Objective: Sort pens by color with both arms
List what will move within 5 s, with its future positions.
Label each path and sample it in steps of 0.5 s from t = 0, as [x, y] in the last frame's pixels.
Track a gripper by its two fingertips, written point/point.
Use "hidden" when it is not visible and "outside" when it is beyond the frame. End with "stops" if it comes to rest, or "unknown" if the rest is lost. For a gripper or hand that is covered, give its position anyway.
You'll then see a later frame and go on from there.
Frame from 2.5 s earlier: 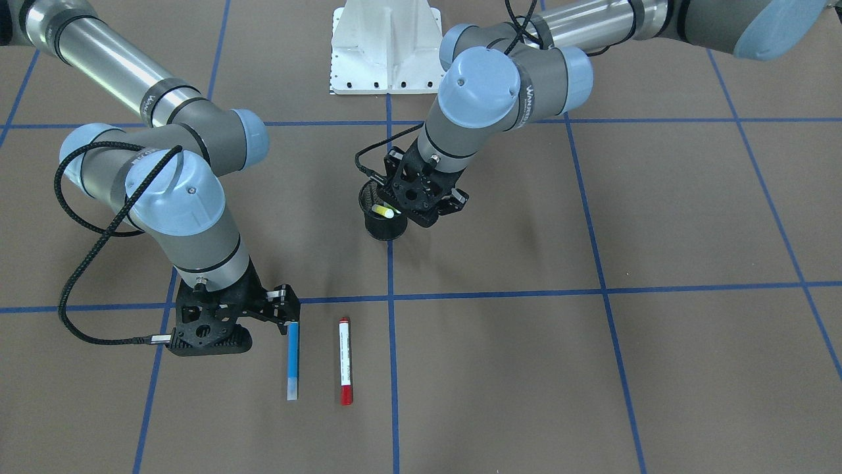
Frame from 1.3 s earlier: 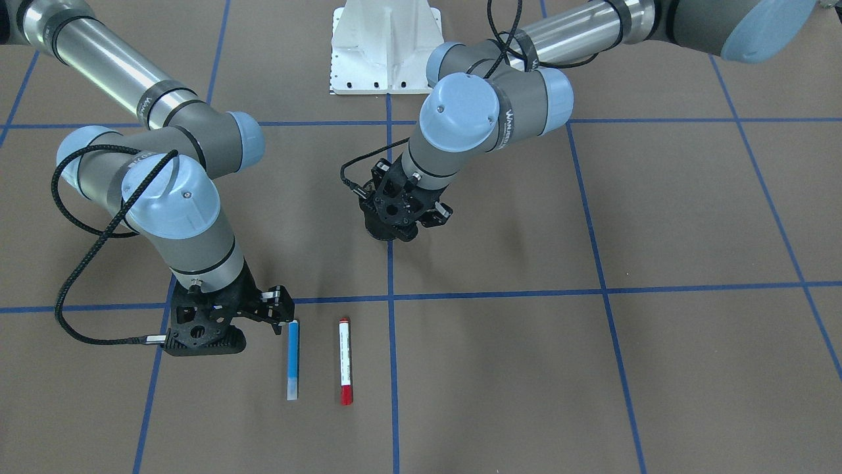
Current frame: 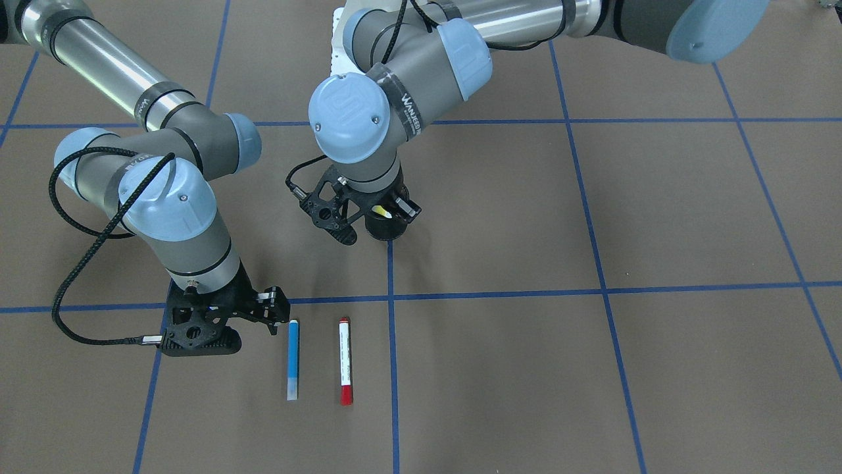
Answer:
green highlighter pen: [391, 213] [391, 213] [391, 213] [391, 213] [393, 210] [402, 192] [411, 174] [429, 180] [449, 190] [446, 212] [429, 240]
robot's left gripper: [399, 214]/[381, 198] [408, 217]/[390, 201] [407, 214]/[391, 200] [403, 211]/[393, 202] [404, 207]/[396, 200] [413, 181]/[406, 174] [433, 154]/[426, 147] [456, 138]/[447, 130] [480, 154]/[469, 148] [467, 175]/[455, 173] [433, 204]/[422, 204]

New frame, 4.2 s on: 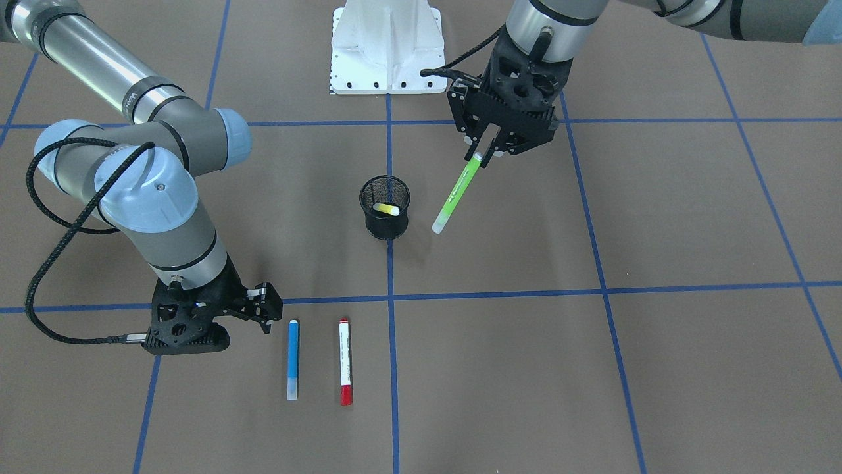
green highlighter pen: [457, 194] [439, 222] [422, 250] [387, 320] [383, 363] [392, 379] [389, 377] [383, 368] [377, 359] stops
robot's left gripper: [481, 163]/[469, 158] [452, 184]/[441, 183] [423, 222]/[413, 223] [385, 298]/[374, 299] [387, 328]/[376, 330] [398, 343]/[388, 345] [394, 339]/[383, 340] [388, 332]/[377, 333] [389, 331]/[376, 331] [401, 326]/[358, 326] [420, 308]/[368, 307]

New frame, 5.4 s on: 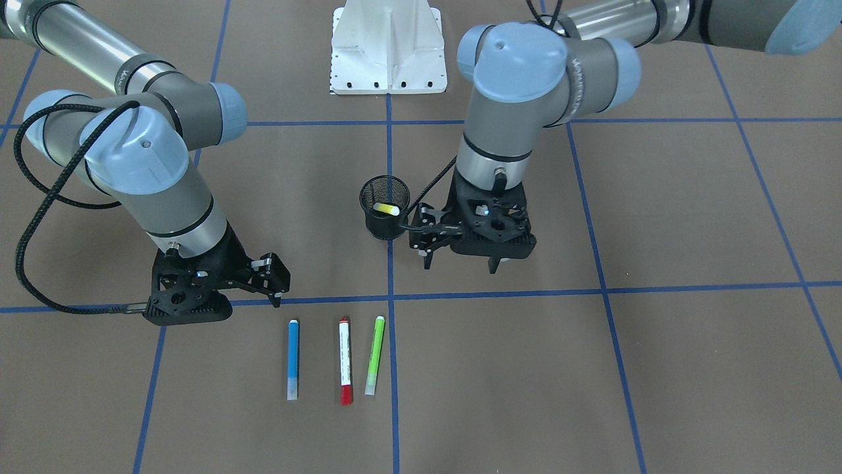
robot's left gripper: [497, 266]/[438, 261] [597, 237]/[538, 228] [649, 224]/[592, 212] [682, 211]/[628, 197] [686, 204]/[632, 190] stops
robot's right gripper: [278, 300]/[218, 305] [330, 255]/[269, 254] [409, 235]/[351, 232] [437, 223]/[384, 225] [426, 205]/[377, 211] [417, 204]/[374, 211] [404, 215]/[376, 221] [406, 211]/[383, 216] [402, 211]/[387, 214] stops

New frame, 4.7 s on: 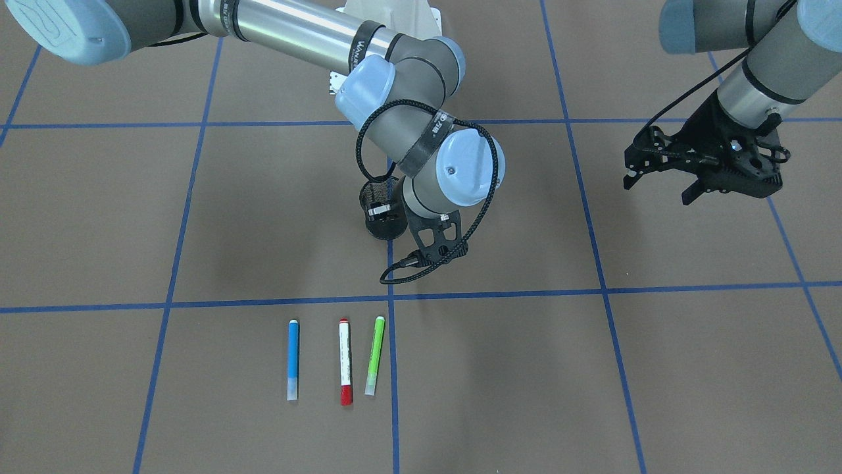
yellow highlighter pen: [385, 211] hidden hidden hidden [388, 302] [394, 316] [401, 334] [409, 351] [412, 350] stops
robot's right gripper: [395, 213]/[386, 215] [395, 204]/[386, 206] [394, 182]/[384, 184] [392, 202]/[381, 202] [391, 273]/[379, 273] [401, 319]/[389, 318] [417, 344]/[406, 341] [418, 338]/[408, 335] [425, 330]/[411, 325] [443, 329]/[400, 316] [456, 330]/[401, 316]

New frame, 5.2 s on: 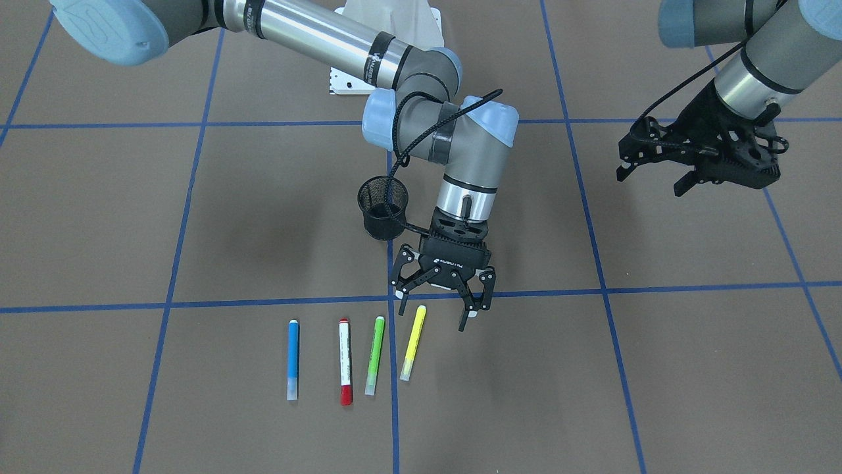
robot's left gripper: [675, 191]/[622, 177] [694, 186]/[639, 172] [792, 192]/[733, 177] outside outside outside outside outside outside outside outside
robot's right gripper: [452, 336]/[395, 323] [373, 350]/[310, 345] [229, 338]/[162, 347] [65, 314]/outside outside outside outside outside outside outside outside

